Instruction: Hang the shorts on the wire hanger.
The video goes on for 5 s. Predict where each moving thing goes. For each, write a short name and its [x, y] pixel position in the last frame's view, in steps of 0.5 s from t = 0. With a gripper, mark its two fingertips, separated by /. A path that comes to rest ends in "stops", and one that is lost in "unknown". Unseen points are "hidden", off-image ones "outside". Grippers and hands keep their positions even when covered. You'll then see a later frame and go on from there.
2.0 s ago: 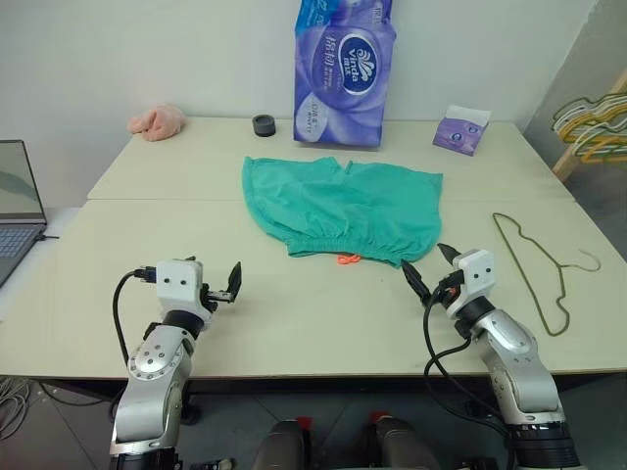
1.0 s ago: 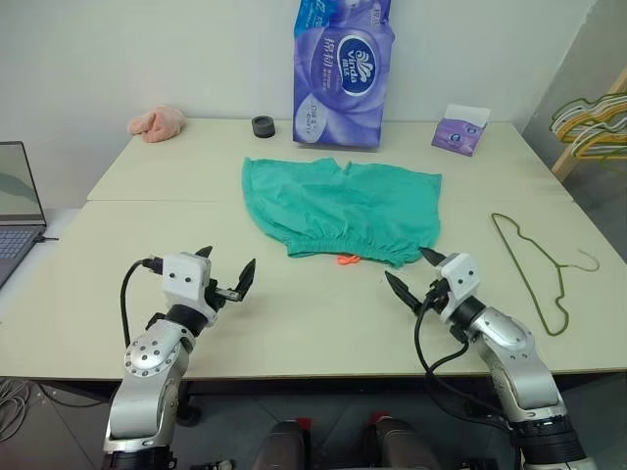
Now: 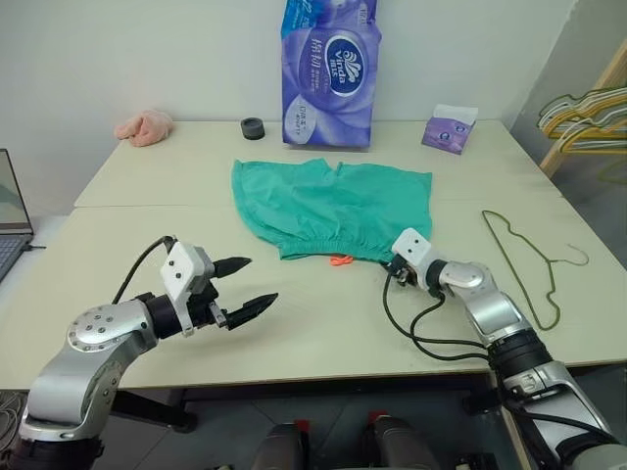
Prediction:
green shorts: [333, 209] [340, 210] [348, 212] [355, 214] [356, 214] [357, 214] [358, 216] [355, 226] [355, 236] [355, 255] [359, 171]
olive wire hanger: [534, 263] [528, 261] [521, 259] [521, 259] [522, 259] [523, 259] [520, 258] [515, 255] [508, 250] [508, 246] [511, 242]
left gripper: [252, 259]/[278, 294] [248, 265]/[274, 298] [243, 270]/[269, 302] [234, 276]/[260, 306] [235, 283]/[260, 314] [237, 272]/[263, 306] [233, 221]/[261, 258] [249, 213]/[266, 247] [252, 240]/[258, 252] [259, 329]/[262, 334] [273, 151]/[273, 158]
right gripper: [378, 260]/[383, 256] [387, 273]/[390, 253] [396, 289]/[395, 251] [372, 299]/[374, 255] [353, 281]/[356, 261] [345, 269]/[348, 264] [352, 268]/[354, 262] [351, 281]/[352, 274] [369, 291]/[370, 283] [424, 292]/[424, 285] [391, 154]/[391, 148]

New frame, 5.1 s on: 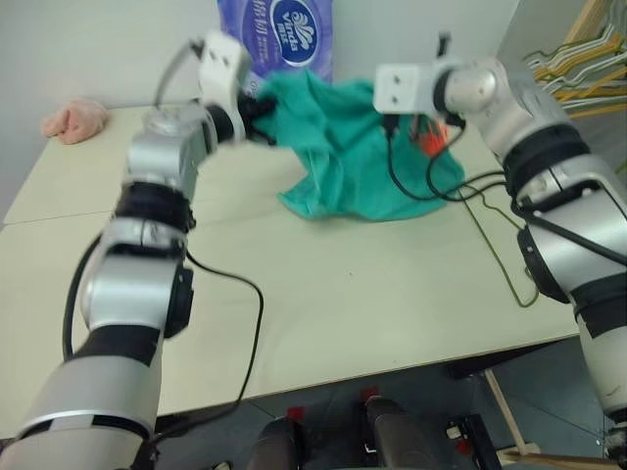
green shorts: [361, 149] [309, 54] [289, 247] [299, 272] [298, 282] [292, 290] [286, 297] stops
olive wire hanger: [511, 242] [501, 237] [509, 246] [516, 253] [514, 251] [511, 249] [507, 246] [500, 245] [487, 241] [413, 209] [345, 208]
left gripper: [276, 102]/[275, 110] outside [206, 343]/[207, 347] [232, 377]/[233, 381] [254, 348]/[256, 364] [282, 303]/[286, 336] [308, 265]/[312, 313] [317, 257]/[321, 306] [298, 237]/[309, 279] [272, 213]/[291, 243] [274, 243]/[288, 272]
right gripper: [380, 119]/[380, 114] [355, 47]/[355, 41] [364, 268]/[363, 263] [385, 305]/[384, 300] [425, 301]/[429, 290] [472, 286]/[484, 269] [508, 273]/[524, 253] [506, 269]/[515, 256] [503, 252]/[506, 247] [433, 200]/[436, 195] [374, 194]/[375, 189]

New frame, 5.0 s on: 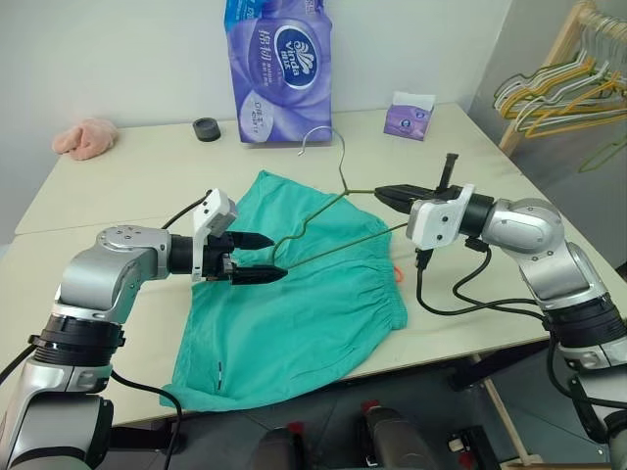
olive wire hanger: [345, 208] [333, 213] [324, 215] [325, 229] [324, 239] [329, 242] [360, 245] [422, 254] [470, 270] [451, 267] [443, 263]
left gripper: [274, 243]/[288, 272] [277, 257]/[286, 276] [281, 275]/[283, 280] [276, 274]/[278, 279] [270, 273]/[272, 278] [264, 262]/[267, 269] [256, 220]/[267, 237] [246, 230]/[259, 254] [264, 279]/[270, 306] [262, 285]/[266, 312] [263, 286]/[268, 314]
right gripper: [374, 194]/[375, 189] [362, 200]/[363, 193] [354, 207]/[355, 198] [361, 240]/[361, 222] [367, 260]/[368, 245] [374, 273]/[375, 267] [395, 282]/[396, 278] [445, 304]/[446, 299] [487, 328]/[488, 324] [467, 322]/[469, 318] [456, 317]/[457, 313]

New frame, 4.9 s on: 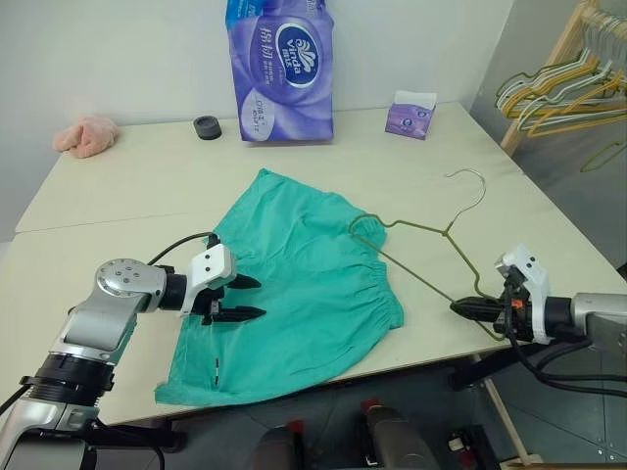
green shorts: [280, 295] [280, 295] [275, 293] [269, 285] [266, 281] [266, 265] [268, 263] [263, 266] stops
olive wire hanger: [436, 256] [470, 295] [464, 308] [429, 308] [400, 295] [384, 284] [385, 288] [361, 275] [349, 309] [347, 314] [368, 313]
left gripper: [262, 285]/[266, 312] [268, 291]/[273, 318] [272, 292]/[275, 319] [271, 292]/[275, 320] [271, 293]/[275, 322] [271, 302]/[275, 329] [273, 316]/[276, 346] [274, 316]/[277, 346] [276, 315]/[279, 344] stops
right gripper: [450, 307]/[451, 304] [479, 355]/[480, 352] [473, 371]/[474, 367] [440, 366]/[441, 362] [409, 348]/[409, 344] [391, 341]/[392, 337] [387, 338]/[388, 334] [367, 340]/[368, 336] [372, 371]/[373, 367] [377, 370]/[378, 366] [400, 367]/[402, 362]

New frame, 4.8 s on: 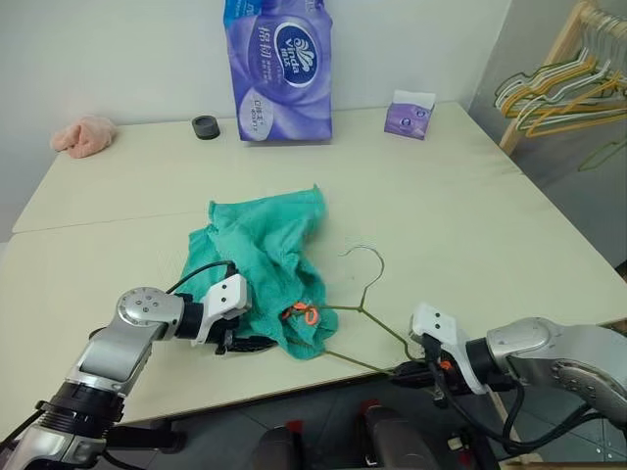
green shorts: [259, 270] [268, 267] [276, 264] [278, 263] [278, 263] [278, 259] [280, 250] [278, 236] [269, 229] [259, 240] [256, 243]
olive wire hanger: [351, 325] [394, 296] [437, 266] [426, 258] [411, 240] [393, 226] [375, 211] [358, 201] [342, 205] [324, 218] [316, 226]
left gripper: [277, 313]/[280, 342] [278, 312]/[281, 341] [278, 312]/[282, 340] [278, 314]/[281, 342] [277, 316]/[281, 345] [278, 312]/[282, 341] [281, 300]/[287, 328] [260, 222]/[277, 255] [241, 132]/[262, 177] [263, 176]/[265, 221] [266, 221]/[265, 245]
right gripper: [388, 378]/[390, 373] [418, 350]/[420, 345] [449, 322]/[450, 318] [438, 312]/[439, 308] [426, 295]/[427, 291] [407, 280]/[408, 276] [382, 266]/[383, 262] [366, 257]/[367, 253] [361, 260]/[362, 256] [355, 264]/[356, 260] [356, 261]/[357, 257]

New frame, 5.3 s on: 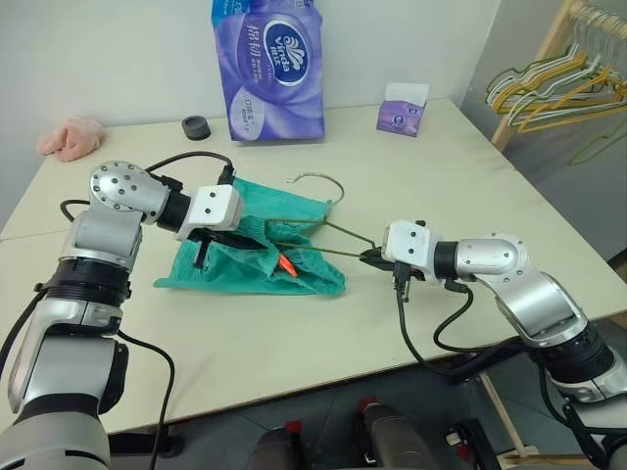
green shorts: [255, 244] [253, 244] [251, 240] [257, 238] [269, 237] [286, 238] [293, 245] [293, 247] [293, 246] stops
olive wire hanger: [315, 230] [319, 208] [315, 187] [308, 177] [299, 169] [295, 162] [292, 177] [290, 188] [288, 191] [285, 190] [280, 186]
left gripper: [266, 245]/[267, 249] [266, 235]/[267, 239] [264, 222]/[264, 226] [260, 215]/[260, 219] [254, 212]/[254, 216] [251, 213]/[251, 217] [246, 227]/[246, 231] [241, 227]/[241, 231] [239, 223]/[239, 227] [236, 218]/[236, 222] [229, 211]/[229, 214]
right gripper: [359, 258]/[360, 254] [391, 284]/[401, 255] [352, 289]/[375, 258] [331, 270]/[351, 250] [349, 247]/[359, 237] [374, 223]/[377, 219] [385, 216]/[388, 211] [387, 216]/[390, 211] [387, 215]/[390, 210] [387, 212]/[390, 208] [387, 208]/[390, 204]

